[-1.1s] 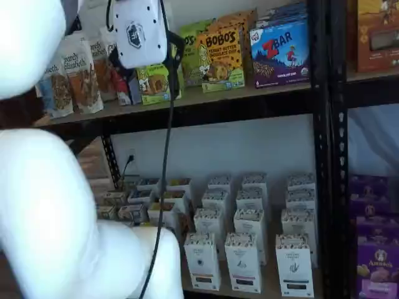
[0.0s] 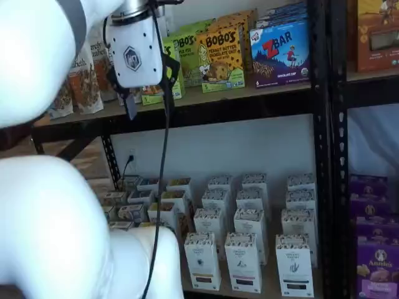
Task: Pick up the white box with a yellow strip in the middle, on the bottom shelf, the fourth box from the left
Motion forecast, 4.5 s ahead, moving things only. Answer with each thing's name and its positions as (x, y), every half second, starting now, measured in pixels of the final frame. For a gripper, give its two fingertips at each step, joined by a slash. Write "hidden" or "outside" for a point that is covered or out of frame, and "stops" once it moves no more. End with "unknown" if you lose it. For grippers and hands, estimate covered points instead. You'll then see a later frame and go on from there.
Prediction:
gripper: (133, 110)/(169, 108) (139, 124)/(172, 121) (144, 145)/(175, 144) (152, 165)/(181, 163) (155, 181)/(182, 180) (157, 193)/(183, 192) (159, 205)/(184, 204) (162, 215)/(187, 215) (163, 224)/(187, 224) (162, 226)/(184, 226)

